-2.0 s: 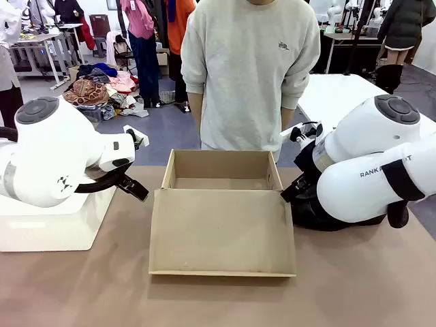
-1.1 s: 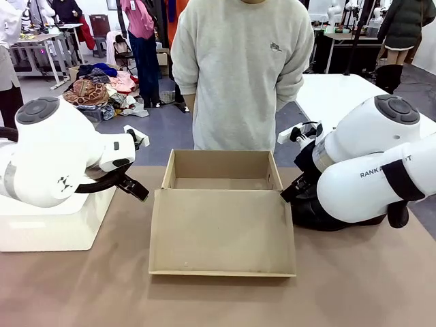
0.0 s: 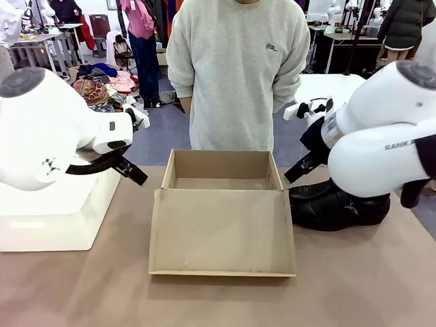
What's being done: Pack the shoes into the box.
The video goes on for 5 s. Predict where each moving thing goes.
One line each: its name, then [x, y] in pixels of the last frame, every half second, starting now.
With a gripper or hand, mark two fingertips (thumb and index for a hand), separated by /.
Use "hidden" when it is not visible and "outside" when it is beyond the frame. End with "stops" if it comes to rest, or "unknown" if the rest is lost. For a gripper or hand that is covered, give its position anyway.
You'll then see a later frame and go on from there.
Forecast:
white tissue paper: [49, 185] [49, 185] [49, 185] [49, 185] [49, 185] [49, 185] [49, 185] [77, 140] [105, 95] [140, 80] [187, 109]
hand on the left: outside outside outside outside [183, 149]/[174, 158] [112, 132]/[104, 139] [62, 178]/[52, 166] outside outside outside [163, 97]/[155, 101]
hand on the right: outside outside outside outside outside [269, 159]/[274, 166] [268, 159]/[275, 165] [237, 132]/[236, 144] [206, 105]/[196, 123] [202, 95]/[190, 113] [240, 110]/[232, 121]
robot's left gripper: [145, 185]/[121, 170] [136, 163]/[110, 144] [127, 154]/[106, 132] [117, 144]/[106, 123] [105, 132]/[101, 112] [96, 131]/[95, 110] [98, 132]/[96, 111] [98, 132]/[95, 111] [98, 124]/[97, 104] [97, 117]/[95, 99] [97, 119]/[95, 100]
robot's right gripper: [311, 164]/[288, 179] [318, 143]/[294, 160] [313, 137]/[294, 155] [318, 125]/[307, 144] [317, 113]/[311, 131] [317, 112]/[314, 129] [318, 113]/[314, 130] [318, 113]/[314, 130] [318, 113]/[315, 130] [319, 113]/[315, 130] [341, 103]/[339, 125]

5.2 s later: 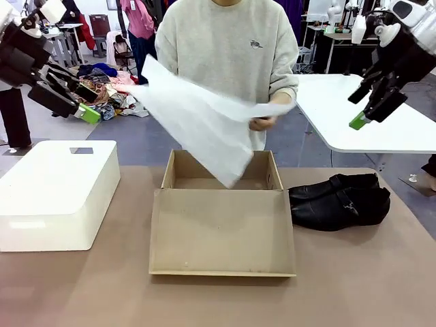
white tissue paper: [206, 121] [232, 135] [228, 156] [225, 181] [224, 198] [226, 202] [226, 205] stops
hand on the left: [163, 97]/[155, 101] [183, 121]/[157, 144] [232, 89]/[233, 104] [227, 98]/[227, 108] [219, 155]/[210, 167] [202, 210]/[186, 229] [221, 215]/[207, 236] [231, 205]/[218, 232] [219, 192]/[209, 215] [200, 181]/[195, 193] [204, 166]/[198, 178]
hand on the right: [255, 116]/[249, 124] [255, 111]/[248, 125] [255, 124]/[250, 138] [261, 142]/[258, 157] [256, 147]/[255, 164] [240, 148]/[244, 167] [228, 169]/[233, 183] [224, 181]/[228, 191] [232, 181]/[235, 191] [246, 183]/[247, 193] [244, 172]/[246, 182]
robot's right gripper: [351, 103]/[351, 126] [358, 114]/[366, 136] [362, 125]/[371, 145] [360, 124]/[370, 145] [360, 126]/[370, 146] [358, 133]/[366, 153] [356, 144]/[365, 163] [356, 147]/[364, 166] [355, 148]/[363, 167] [352, 155]/[360, 173] [352, 159]/[359, 176]

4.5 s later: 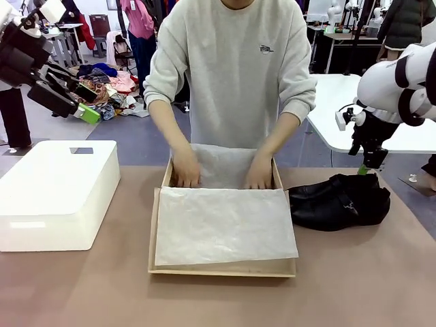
black leather shoe: [336, 191] [336, 191] [336, 191] [336, 191] [336, 191] [336, 191] [334, 180] [332, 156] [316, 141] [286, 141] [276, 143]
hand on the left: [200, 181]/[195, 193] [204, 166]/[198, 178] [209, 151]/[201, 163] [211, 142]/[203, 151] [205, 144]/[199, 148] [199, 147]/[194, 153] [202, 147]/[196, 154] outside outside outside outside
hand on the right: [246, 183]/[247, 193] [244, 172]/[246, 182] [243, 161]/[245, 170] [259, 157]/[262, 165] [283, 163]/[287, 167] [278, 163]/[282, 168] [277, 163]/[281, 168] outside outside outside outside
robot's right gripper: [352, 155]/[360, 173] [352, 159]/[359, 176] [350, 162]/[357, 179] [347, 170]/[354, 186] [348, 176]/[352, 186] [350, 181]/[350, 183] [353, 173]/[354, 174] [360, 145]/[360, 146] [338, 128]/[338, 129] [303, 130]/[304, 130] [296, 132]/[296, 133]

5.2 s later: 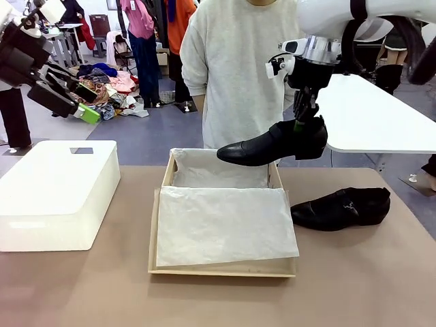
black leather shoe: [276, 143] [256, 146] [236, 149] [230, 155] [226, 163] [226, 174] [227, 181] [228, 185] [230, 188] stops
robot's right gripper: [296, 132]/[297, 133] [285, 135]/[285, 135] [256, 141]/[256, 141] [253, 144]/[253, 144] [247, 153]/[247, 153] [247, 164]/[247, 165] [248, 173]/[248, 173] [247, 175]/[247, 176] [246, 154]/[245, 162] [250, 139]/[250, 153] [263, 125]/[264, 140]

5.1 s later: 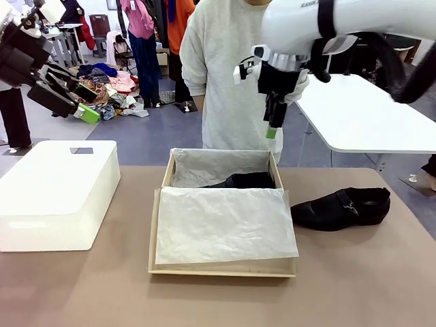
white tissue paper: [225, 208] [225, 208] [225, 208] [225, 208] [225, 207] [225, 207] [225, 206] [225, 206] [225, 199] [225, 190] [225, 211]
black leather shoe: [230, 189] [230, 189] [230, 189] [230, 184] [228, 175] [225, 172] [224, 174] [223, 175] [223, 176] [223, 176] hidden
hand on the left: outside outside [199, 146]/[193, 154] [203, 136]/[198, 145] [210, 136]/[205, 145] [209, 167]/[203, 172] [210, 178]/[203, 182] [187, 141]/[172, 147] [182, 129]/[172, 136] [183, 120]/[179, 129] [206, 153]/[195, 174]
hand on the right: outside outside [251, 155]/[253, 162] [242, 171]/[244, 186] [236, 167]/[243, 184] [235, 173]/[241, 183] [236, 179]/[242, 187] [251, 148]/[255, 152] [262, 130]/[267, 137] [277, 124]/[277, 131] [238, 153]/[241, 170]
robot's right gripper: [269, 121]/[271, 137] [314, 122]/[321, 140] [338, 134]/[345, 153] [337, 136]/[345, 154] [337, 136]/[345, 155] [352, 143]/[359, 162] [364, 162]/[373, 182] [362, 176]/[371, 195] [361, 176]/[370, 195] [360, 179]/[368, 198] [355, 182]/[364, 200]

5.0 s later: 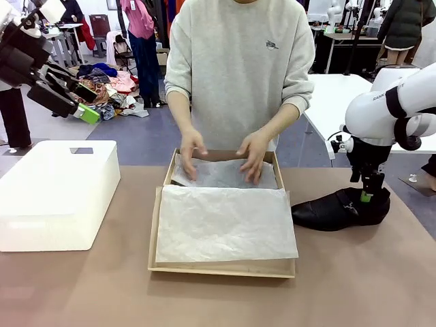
black leather shoe: [342, 210] [342, 210] [342, 210] [342, 210] [346, 200] [349, 190] [355, 172] [353, 166] [349, 162] [342, 145] [326, 136]
hand on the left: [206, 153]/[195, 174] [218, 171]/[206, 186] [217, 166]/[206, 185] [216, 159]/[204, 178] [208, 153]/[199, 165] [200, 146]/[194, 152] outside outside outside outside outside
hand on the right: [238, 153]/[241, 170] [227, 174]/[238, 187] [227, 176]/[242, 187] [238, 159]/[243, 163] [257, 160]/[262, 164] [276, 160]/[280, 165] outside outside outside outside outside
robot's right gripper: [355, 182]/[364, 200] [355, 183]/[363, 200] [353, 193]/[362, 208] [356, 200]/[360, 206] [358, 203]/[358, 203] [364, 190]/[364, 191] [376, 167]/[376, 167] [369, 158]/[369, 158] [371, 162]/[370, 162] [364, 140]/[364, 140] [349, 134]/[347, 134]

